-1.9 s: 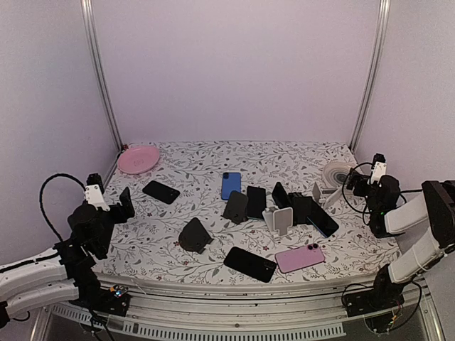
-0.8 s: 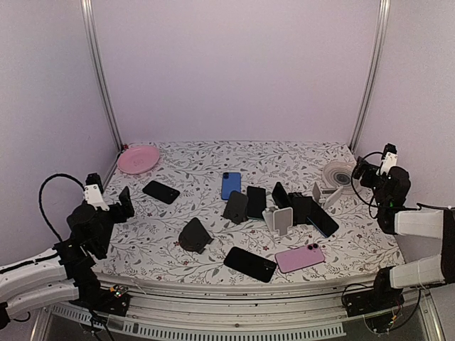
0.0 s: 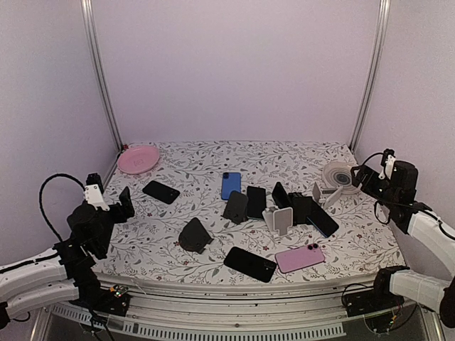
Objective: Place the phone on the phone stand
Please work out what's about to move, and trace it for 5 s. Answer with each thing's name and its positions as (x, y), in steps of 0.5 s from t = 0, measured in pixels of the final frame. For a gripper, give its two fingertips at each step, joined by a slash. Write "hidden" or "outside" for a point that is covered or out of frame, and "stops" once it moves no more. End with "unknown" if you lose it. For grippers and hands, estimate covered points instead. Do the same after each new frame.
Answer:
white phone stand: (326, 195) (326, 195) (326, 195) (326, 195) (326, 195) (329, 197) (337, 202) (341, 205) stops
robot's right gripper: (352, 169)/(371, 180) (343, 183)/(361, 194) (337, 189)/(354, 201) (324, 200)/(342, 211) (329, 192)/(345, 204) (331, 193)/(342, 203) (345, 205)/(352, 214) (358, 189)/(368, 202) (340, 192)/(351, 200) (343, 195)/(351, 202) (331, 197)/(340, 203)

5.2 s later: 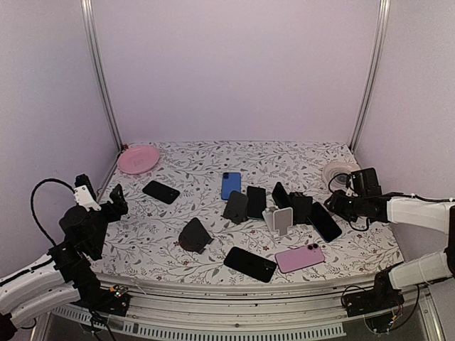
white phone stand: (341, 205) (343, 206) (350, 212) (352, 213) (352, 213) (352, 213) (345, 211) stops
robot's right gripper: (325, 203)/(335, 208) (336, 200)/(346, 207) (355, 196)/(367, 206) (355, 195)/(375, 208) (349, 202)/(369, 209) (351, 202)/(367, 207) (342, 198)/(358, 201) (339, 200)/(361, 204) (339, 195)/(362, 199) (309, 203)/(332, 204) (307, 210)/(327, 211)

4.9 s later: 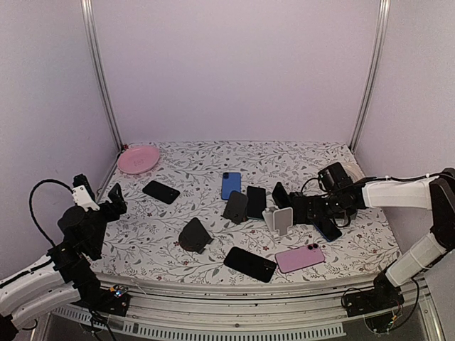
black phone with blue edge: (325, 224) (324, 221) (323, 221) (322, 221) (314, 221) (311, 221) (311, 221) (311, 221) (312, 221) (313, 215) (312, 212)
black phone stand: (301, 208) (300, 203) (299, 202) (301, 202) (303, 201) (304, 201) (304, 201) (304, 201) (305, 201) (308, 201) (310, 201)
robot's left gripper: (94, 193)/(119, 186) (94, 193)/(119, 186) (94, 193)/(119, 186) (94, 193)/(119, 186) (93, 193)/(118, 185) (93, 193)/(118, 185) (94, 193)/(119, 186) (95, 193)/(119, 186) (95, 193)/(119, 186) (114, 192)/(137, 188) (144, 184)/(165, 184)
robot's right gripper: (307, 210)/(327, 211) (303, 212)/(327, 214) (305, 211)/(329, 213) (306, 215)/(331, 218) (301, 224)/(325, 224) (302, 222)/(326, 222) (299, 218)/(323, 219) (302, 216)/(322, 217) (302, 217)/(322, 218) (304, 208)/(324, 210) (304, 209)/(324, 211)

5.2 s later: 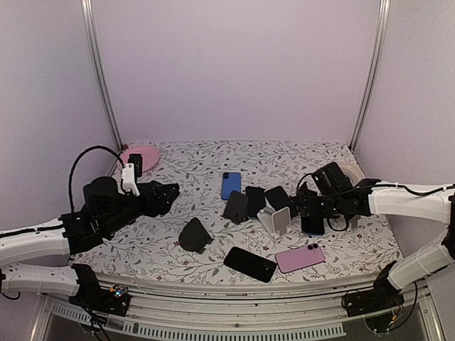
black phone with blue edge: (311, 212) (278, 202) (250, 197) (238, 196) (237, 197) (241, 201) (245, 204) (248, 204) (251, 205) stops
robot's left gripper: (158, 185)/(178, 187) (197, 196)/(216, 199) (218, 206)/(234, 210) (227, 209)/(236, 210) (233, 212)/(233, 212) (234, 216)/(235, 216) (237, 220)/(238, 220) (244, 216)/(244, 217) (245, 220)/(246, 221) (244, 220)/(245, 221) (243, 217)/(248, 221)
robot's right gripper: (300, 206)/(320, 208) (268, 193)/(288, 195) (230, 189)/(251, 190) (223, 187)/(245, 188) (223, 187)/(245, 188) (225, 175)/(254, 178) (246, 177)/(273, 180) (242, 184)/(266, 186) (246, 182)/(266, 186) (246, 184)/(265, 187) (246, 186)/(265, 188)

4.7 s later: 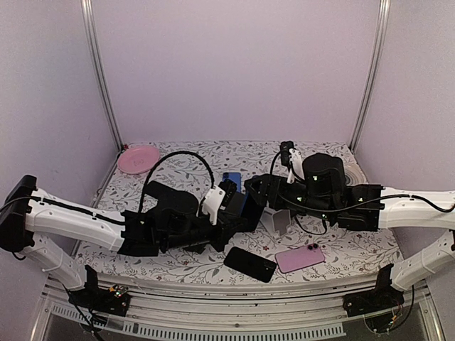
black phone with blue edge: (252, 205) (255, 208) (283, 203) (318, 196) (335, 199) (348, 205) stops
robot's left gripper: (244, 220)/(245, 221) (240, 214)/(251, 221) (235, 209)/(253, 222) (216, 202)/(234, 212) (208, 200)/(226, 208) stops
robot's right gripper: (245, 184)/(265, 187) (247, 187)/(267, 189) (265, 180)/(284, 182) (312, 174)/(331, 178) (344, 175)/(363, 179) (347, 187)/(366, 191) (343, 186)/(361, 189) (344, 185)/(362, 186) (341, 189)/(359, 187) (343, 188)/(361, 188) (341, 187)/(365, 188)

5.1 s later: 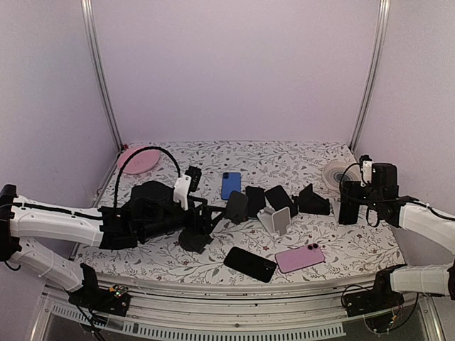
black phone: (282, 202) (282, 202) (282, 202) (282, 202) (282, 202) (281, 200) (275, 185) (269, 179) stops
white phone stand: (275, 220) (275, 220) (275, 220) (275, 220) (275, 220) (270, 214) (258, 190) (248, 183) stops
black phone with teal edge: (255, 202) (255, 202) (255, 202) (255, 202) (255, 202) (255, 201) (251, 188) (251, 181) stops
robot's left gripper: (207, 202)/(225, 210) (205, 201)/(227, 210) (198, 197)/(222, 205) (192, 197)/(216, 204) (180, 192)/(203, 198) (174, 194)/(197, 199) (173, 193)/(196, 198) (170, 192)/(193, 197) (162, 192)/(184, 195) (147, 196)/(171, 199) (128, 205)/(153, 206)
robot's right gripper: (341, 186)/(365, 187) (348, 176)/(373, 179) (351, 159)/(375, 168) (310, 180)/(338, 182) (294, 215)/(321, 211) (277, 226)/(298, 224) (255, 204)/(274, 202) (242, 195)/(262, 192) (282, 180)/(303, 181) (308, 185)/(323, 188) (309, 190)/(318, 192)

